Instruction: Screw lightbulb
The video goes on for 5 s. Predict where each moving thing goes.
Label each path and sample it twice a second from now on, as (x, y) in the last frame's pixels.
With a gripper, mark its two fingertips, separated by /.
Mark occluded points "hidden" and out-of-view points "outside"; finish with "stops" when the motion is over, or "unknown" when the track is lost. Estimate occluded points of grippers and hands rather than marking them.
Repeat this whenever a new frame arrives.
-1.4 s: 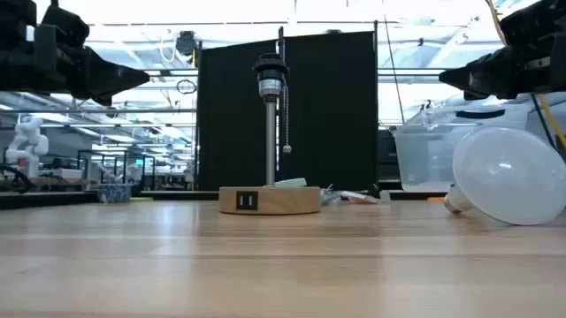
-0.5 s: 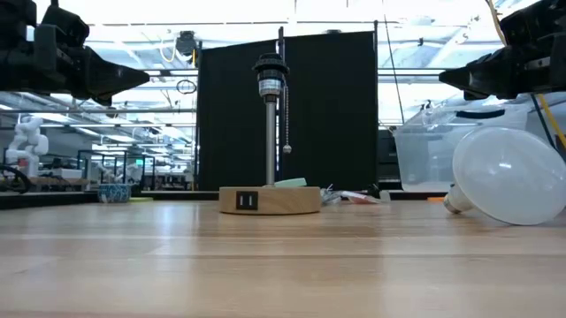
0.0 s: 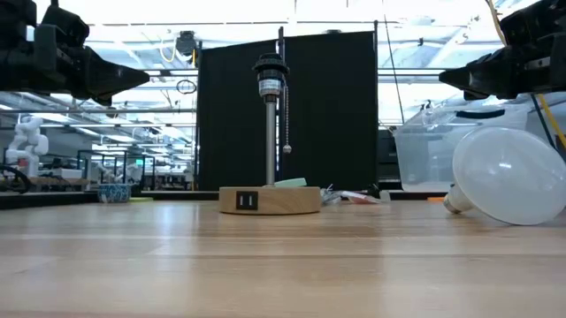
robot's left gripper: (149, 79)/(149, 79) (149, 79)/(149, 79) (148, 62)/(148, 62) (144, 34)/(144, 34) (151, 41)/(151, 41) (146, 37)/(146, 37) (164, 68)/(156, 60) (167, 101)/(158, 96) (167, 97)/(158, 91) stops
robot's right gripper: (440, 78)/(440, 78) (442, 33)/(442, 33) (393, 10)/(393, 10) (364, 20)/(364, 21) outside/(340, 19) (306, 10)/(315, 42) (395, 63)/(415, 74) (396, 83)/(435, 87) (422, 124)/(461, 119) (416, 148)/(451, 144) (403, 65)/(447, 78)

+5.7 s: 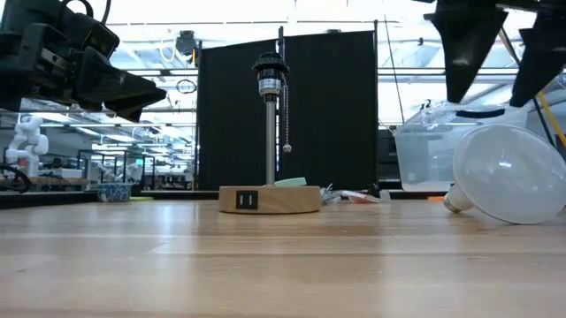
white light bulb: (507, 176) (507, 176) (507, 176) (499, 175) (461, 174) (427, 174) (392, 177) (370, 180) stops
robot's right gripper: (458, 105)/(518, 108) outside outside (508, 125)/(508, 125) (466, 113)/(466, 113) (536, 159)/(536, 159) (426, 187)/(426, 187) (354, 173)/(354, 173) (370, 137)/(376, 128) (362, 163)/(374, 144) (336, 53)/(355, 54)

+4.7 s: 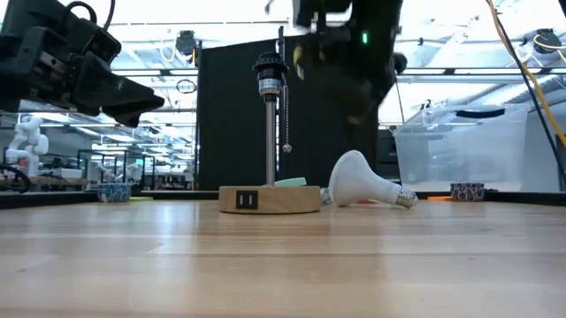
white light bulb: (368, 181) (368, 181) (366, 181) (365, 181) (366, 180) (364, 179) (362, 178) (348, 167) (321, 104) (290, 29) (271, 3)
lamp with wooden base: (270, 146) (270, 146) (270, 146) (270, 146) (270, 146) (270, 146) (267, 146) (260, 146) stops
robot's left gripper: (166, 104)/(156, 98) (167, 100)/(158, 95) (169, 96)/(161, 90) (174, 99)/(169, 95) stops
robot's right gripper: (348, 137)/(364, 124) (359, 26)/(377, 28) (383, 74)/(396, 88) (378, 143)/(388, 147) (370, 172)/(366, 167) (361, 204)/(355, 191) (354, 206)/(352, 197) (347, 197)/(347, 191) (330, 145)/(329, 143) (285, 45)/(287, 55) outside

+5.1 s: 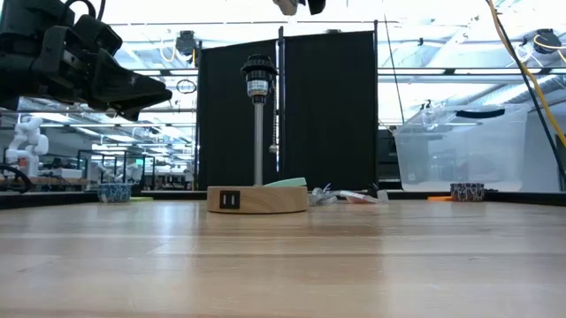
white light bulb: (268, 0) (247, 0) (267, 0) (266, 3) (260, 6) (256, 10) (255, 12) (254, 14) (253, 16) stops
robot's left gripper: (173, 96)/(167, 91) (173, 95)/(166, 90) (171, 93)/(163, 88) (172, 92)/(165, 87) (172, 91)/(165, 86) (172, 91)/(165, 86) (172, 91)/(165, 86) (170, 31)/(161, 22) outside outside outside
robot's right gripper: outside outside/(234, 5) outside/(261, 9) outside/(259, 11) (244, 2)/(253, 15) (242, 9)/(250, 21) (238, 24)/(247, 35) (237, 27)/(246, 37) (237, 27)/(246, 38) (236, 26)/(245, 37) (235, 32)/(244, 43)

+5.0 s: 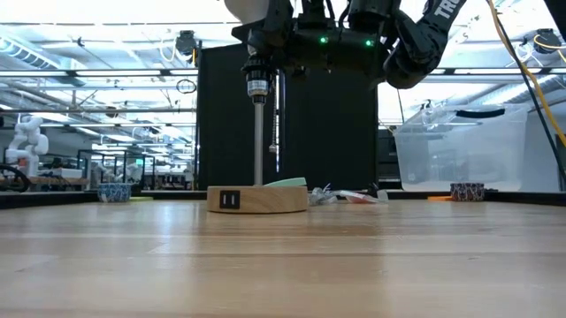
white light bulb: (254, 19) (253, 18) (255, 16) (255, 16) (256, 16) (257, 16) (260, 16) (264, 16) stops
robot's left gripper: outside outside outside outside outside outside (273, 1)/(273, 1) outside (273, 1)/(273, 1) (272, 6)/(272, 6) (270, 11)/(270, 11)
robot's right gripper: (235, 32)/(244, 43) (233, 26)/(243, 38) (241, 16)/(255, 30) (251, 16)/(266, 26) (253, 25)/(269, 34) (262, 25)/(280, 29) outside outside (294, 25)/(294, 25) (295, 23)/(295, 23) (294, 18)/(294, 18)

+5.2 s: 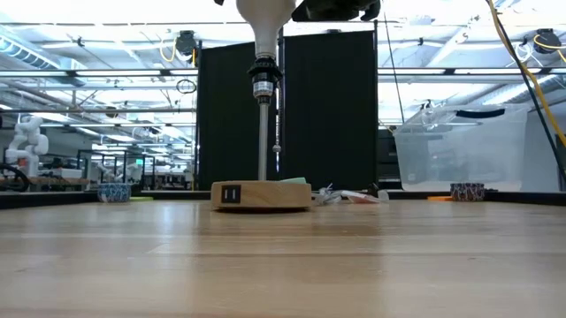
robot's left gripper: (270, 11)/(270, 11) (265, 0)/(265, 0) outside outside outside outside outside outside outside outside outside
robot's right gripper: (294, 18)/(294, 18) (294, 18)/(294, 18) (293, 13)/(293, 13) (296, 20)/(296, 20) (292, 7)/(292, 7) outside outside outside outside outside outside

